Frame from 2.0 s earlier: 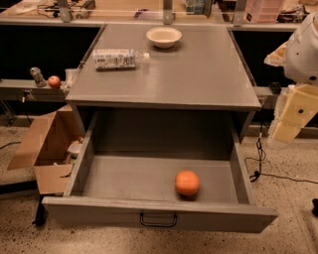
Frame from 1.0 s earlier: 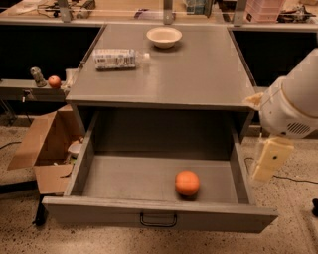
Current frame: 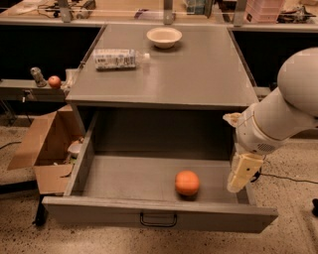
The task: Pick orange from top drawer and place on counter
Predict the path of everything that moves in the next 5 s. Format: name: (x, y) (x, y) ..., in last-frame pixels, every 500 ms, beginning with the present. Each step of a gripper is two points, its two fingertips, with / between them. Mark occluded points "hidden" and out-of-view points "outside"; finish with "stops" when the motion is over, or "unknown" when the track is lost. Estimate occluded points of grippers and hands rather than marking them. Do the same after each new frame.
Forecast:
orange: (187, 183) (187, 183) (187, 183) (187, 183) (187, 183) (187, 183) (187, 183) (187, 182) (187, 179) (185, 174) (188, 173)
robot gripper: (232, 190)/(224, 117) (222, 185)/(219, 117) (213, 187)/(211, 123) (205, 191)/(202, 129) (199, 194)/(197, 134) (196, 196)/(193, 138) (193, 198)/(189, 141) (188, 198)/(184, 145) (183, 193)/(180, 156) (179, 188)/(179, 159) (182, 187)/(181, 159)

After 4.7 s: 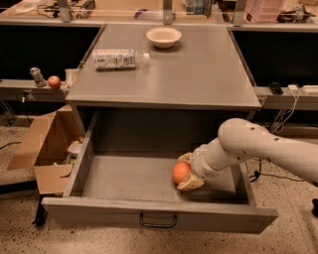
orange: (184, 174) (189, 173) (206, 163) (220, 147) (216, 127) (211, 106) (209, 98) (210, 92) (210, 81) (210, 70) (208, 66)
robot gripper: (179, 188)/(178, 159) (183, 187)/(183, 158) (200, 177)/(200, 148) (213, 160)/(214, 132) (208, 140)/(209, 113) (202, 119)/(205, 94) (200, 111)/(203, 86) (200, 103)/(204, 81) (200, 90)/(206, 71) (200, 77)/(206, 62) (198, 71)/(205, 59)

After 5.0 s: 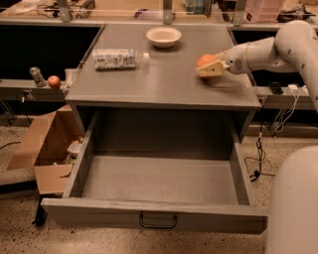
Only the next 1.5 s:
robot gripper: (198, 71)/(205, 59) (197, 71)/(204, 59) (195, 73)/(207, 57) (193, 75)/(211, 55)

